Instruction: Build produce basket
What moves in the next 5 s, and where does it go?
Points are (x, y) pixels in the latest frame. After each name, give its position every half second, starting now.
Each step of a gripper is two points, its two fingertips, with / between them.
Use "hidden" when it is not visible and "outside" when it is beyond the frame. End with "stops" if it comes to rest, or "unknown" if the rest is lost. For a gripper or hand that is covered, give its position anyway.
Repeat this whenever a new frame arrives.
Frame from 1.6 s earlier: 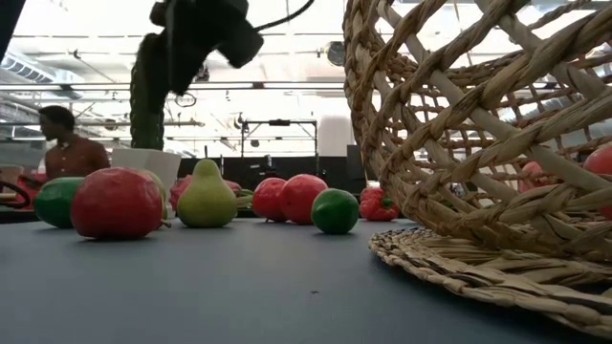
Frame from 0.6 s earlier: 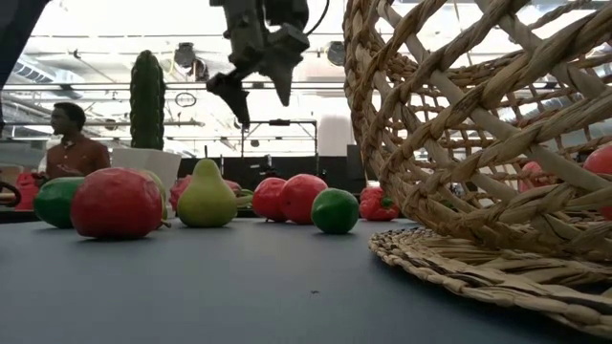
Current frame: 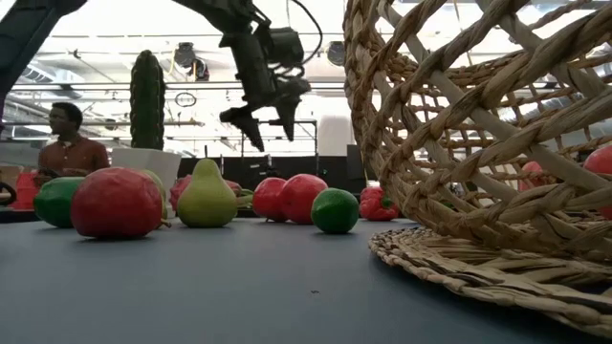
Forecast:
small red tomato: (274, 200) (274, 200) (275, 200) (276, 200) (277, 200) (279, 200) (280, 200) (281, 200) (281, 200) (283, 193) (288, 156)
round pinkish-red tomato: (304, 199) (306, 199) (307, 199) (308, 199) (309, 199) (313, 198) (319, 198) (319, 198) (322, 198) (331, 198) (333, 198)
robot's left gripper: (265, 152)/(292, 142) (263, 174)/(297, 165) (262, 191)/(295, 186) (266, 191)/(292, 187) (265, 195)/(299, 189) (268, 198)/(301, 191) (267, 199)/(302, 192) (267, 201)/(303, 193) (266, 201)/(304, 193) (268, 200)/(301, 193) (274, 157)/(306, 141)

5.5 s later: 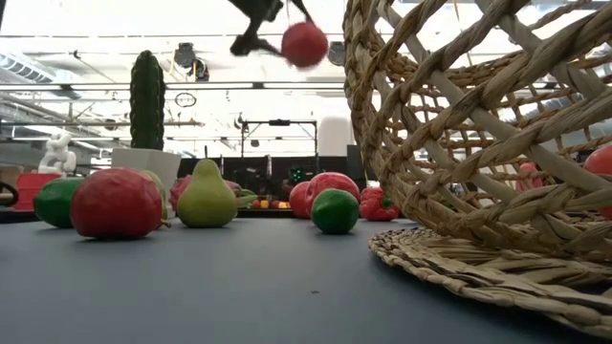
robot's left gripper: (293, 59)/(316, 26) outside outside outside outside outside outside outside outside outside outside

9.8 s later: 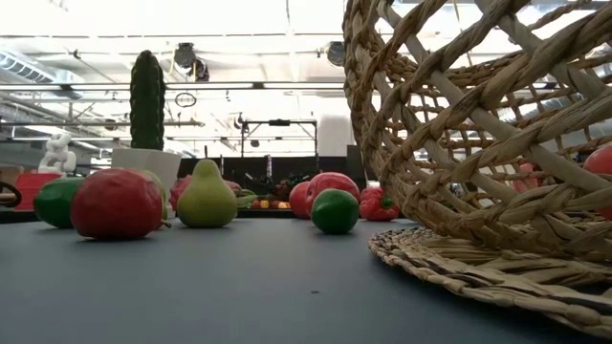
small red tomato: hidden hidden hidden (495, 81) (510, 131) (524, 159) (526, 178) (520, 181) stops
robot's left gripper: outside outside outside outside outside outside outside outside outside (257, 26)/outside (207, 31)/outside
robot's right gripper: outside outside outside (487, 54)/(486, 55) (500, 101)/(499, 101) (501, 102)/(500, 104) (506, 89)/(500, 102) outside/(497, 5) outside outside outside

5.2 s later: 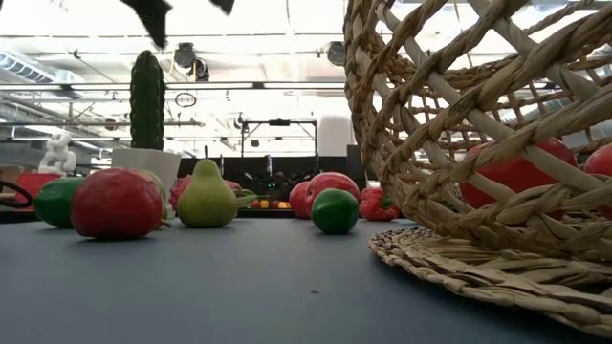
round pinkish-red tomato: (333, 198) (333, 198) (333, 198) (333, 198) (334, 198) (336, 198) (339, 198) (343, 198) (345, 194) (346, 167) (338, 96)
robot's left gripper: (156, 50)/(217, 19) (207, 99)/(272, 83) (289, 130)/(330, 107) (307, 162)/(328, 153) (309, 166)/(329, 160) (317, 178)/(337, 175) (322, 198)/(343, 197) (326, 206)/(347, 204) (329, 205)/(348, 204) (331, 183)/(351, 177) (326, 115)/(345, 99)

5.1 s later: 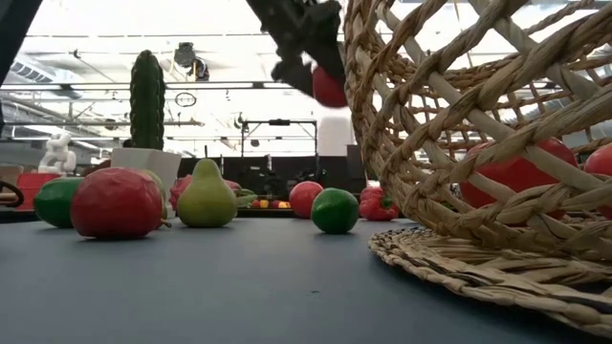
round pinkish-red tomato: (337, 82) (326, 37) hidden hidden hidden hidden hidden hidden hidden hidden hidden
robot's left gripper: (324, 101)/(343, 83) (306, 30)/outside outside outside outside outside outside outside outside outside outside

